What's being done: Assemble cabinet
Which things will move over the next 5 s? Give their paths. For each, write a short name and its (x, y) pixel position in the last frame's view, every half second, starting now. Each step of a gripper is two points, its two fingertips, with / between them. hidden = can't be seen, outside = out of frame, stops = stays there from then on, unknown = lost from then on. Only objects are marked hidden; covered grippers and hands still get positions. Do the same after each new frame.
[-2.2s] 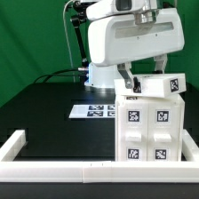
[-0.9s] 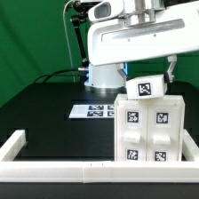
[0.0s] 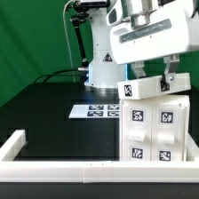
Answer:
white cabinet top: (155, 86) (159, 86) (156, 86) (157, 86) (158, 87) (155, 88) (153, 89) stops
gripper: (145, 85)/(166, 83) (154, 84)/(164, 84) (160, 83)/(157, 85) (164, 83)/(154, 86) (162, 75)/(158, 76) (159, 75)/(162, 73) (147, 77)/(176, 70) (143, 73)/(178, 64) (138, 73)/(183, 64) (136, 73)/(178, 66) (132, 74)/(168, 69)

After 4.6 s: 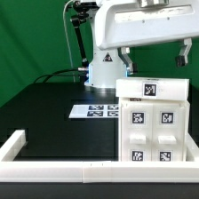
white cabinet top: (153, 89) (153, 89) (153, 89) (152, 89) (152, 89) (155, 89) (161, 89) (159, 88) (159, 88) (161, 87) (163, 86)
white cabinet body with doors: (153, 135) (153, 135) (153, 135) (153, 135) (152, 135) (154, 135) (159, 134) (160, 134) (161, 133) stops
gripper: (136, 73)/(177, 67) (133, 75)/(166, 71) (141, 82)/(159, 79) (144, 86)/(157, 84) (145, 86)/(155, 84) (139, 84)/(162, 85) (142, 84)/(172, 84) (142, 85)/(174, 84) (144, 85)/(173, 83) (152, 85)/(170, 82) (157, 84)/(165, 82)

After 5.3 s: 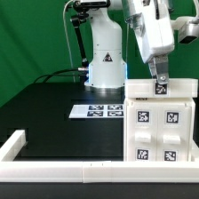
white cabinet body with doors: (159, 134) (159, 134) (159, 134) (159, 134) (159, 134) (159, 134) (159, 134) (159, 134) (159, 134) (157, 133) (155, 133)
gripper: (159, 84)/(162, 83) (157, 77)/(170, 73) (155, 75)/(169, 69) (146, 75)/(184, 67) (142, 76)/(186, 68) (143, 72)/(186, 68) (145, 71)/(178, 69) (153, 78)/(169, 77) (157, 81)/(158, 79) (159, 88)/(157, 85) (156, 87)/(156, 85)

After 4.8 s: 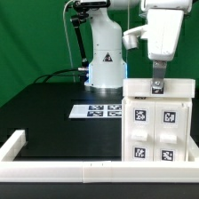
white cabinet top: (159, 88) (156, 88) (154, 88) (156, 88) (157, 89) (152, 88) (155, 89) stops
white cabinet body with doors: (156, 133) (153, 132) (150, 132) (152, 132) (153, 131) (154, 131) stops
gripper: (157, 87)/(157, 85) (148, 87)/(156, 86) (141, 87)/(162, 86) (138, 86)/(167, 87) (138, 87)/(169, 87) (139, 88)/(169, 88) (143, 89)/(168, 89) (147, 88)/(165, 90) (145, 77)/(172, 76) (145, 74)/(175, 73) (135, 74)/(181, 71)

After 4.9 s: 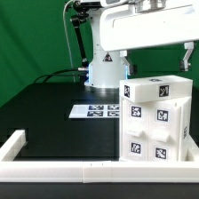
white cabinet top: (156, 89) (156, 89) (156, 89) (156, 89) (156, 89) (156, 89) (156, 89) (155, 89) (153, 89) (151, 89) (148, 89)
white cabinet body with doors: (154, 130) (154, 130) (154, 130) (154, 130) (154, 130) (154, 130) (154, 130) (153, 130) (150, 130) (148, 130) (148, 129)
gripper: (136, 74)/(180, 71) (134, 75)/(179, 71) (136, 75)/(167, 71) (141, 75)/(159, 71) (154, 79)/(145, 73) (156, 80)/(134, 74) (157, 85)/(132, 77) (157, 92)/(136, 83) (152, 91)/(138, 85) (139, 90)/(136, 84) (134, 89)/(140, 83)

